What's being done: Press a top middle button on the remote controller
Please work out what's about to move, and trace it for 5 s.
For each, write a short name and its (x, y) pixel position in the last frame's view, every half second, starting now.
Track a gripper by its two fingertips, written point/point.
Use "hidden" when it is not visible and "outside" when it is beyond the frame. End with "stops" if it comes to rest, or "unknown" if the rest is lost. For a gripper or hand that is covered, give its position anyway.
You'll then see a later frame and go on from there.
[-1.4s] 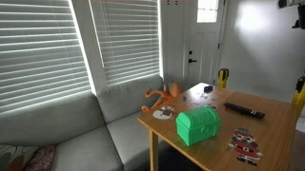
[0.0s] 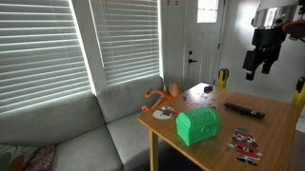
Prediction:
gripper: (265, 73)/(250, 79) (264, 75)/(249, 80) (259, 84)/(250, 91) (258, 89)/(250, 95) (254, 94)/(247, 99) (249, 99)/(246, 102) (246, 102)/(246, 102) (243, 104)/(243, 104) (241, 104)/(240, 104) (238, 104)/(238, 105) (237, 105)/(237, 105)

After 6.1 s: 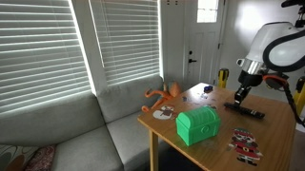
gripper: (237, 106)/(237, 106) (237, 106)/(237, 106) (237, 106)/(236, 106) (237, 106)/(236, 106) (237, 106)/(236, 106) (237, 106)/(237, 106) (236, 105)/(236, 105) (236, 103)/(235, 105) (239, 96)/(234, 101) (246, 80)/(239, 85) (257, 67)/(249, 71)

